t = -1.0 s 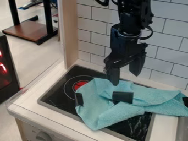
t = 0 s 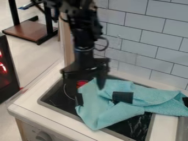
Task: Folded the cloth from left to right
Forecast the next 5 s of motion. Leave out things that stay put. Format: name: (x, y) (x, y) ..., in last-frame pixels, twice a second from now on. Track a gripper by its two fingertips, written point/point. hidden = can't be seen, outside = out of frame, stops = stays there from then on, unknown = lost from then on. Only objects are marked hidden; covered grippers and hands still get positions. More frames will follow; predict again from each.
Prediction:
turquoise cloth: (125, 102) (125, 102) (125, 102) (124, 101) (124, 100) (104, 97) (97, 95) (104, 92) (116, 89) (120, 92) (125, 94)
black robot gripper: (72, 97)/(101, 89) (69, 105)/(95, 99) (65, 109)/(89, 105) (66, 110)/(87, 106) (74, 106)/(84, 104) (53, 101)/(59, 100) (50, 91)/(56, 89) (75, 80)/(82, 78) (114, 74)/(120, 73) (126, 90)/(132, 88) (137, 105)/(143, 104)

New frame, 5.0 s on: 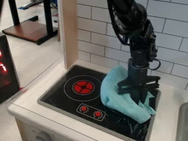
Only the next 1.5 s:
turquoise cloth: (125, 94) (124, 94) (118, 93) (116, 92)
black robot gripper: (137, 105)/(143, 104) (134, 104)/(145, 103) (126, 99)/(149, 96) (128, 84)/(153, 79)

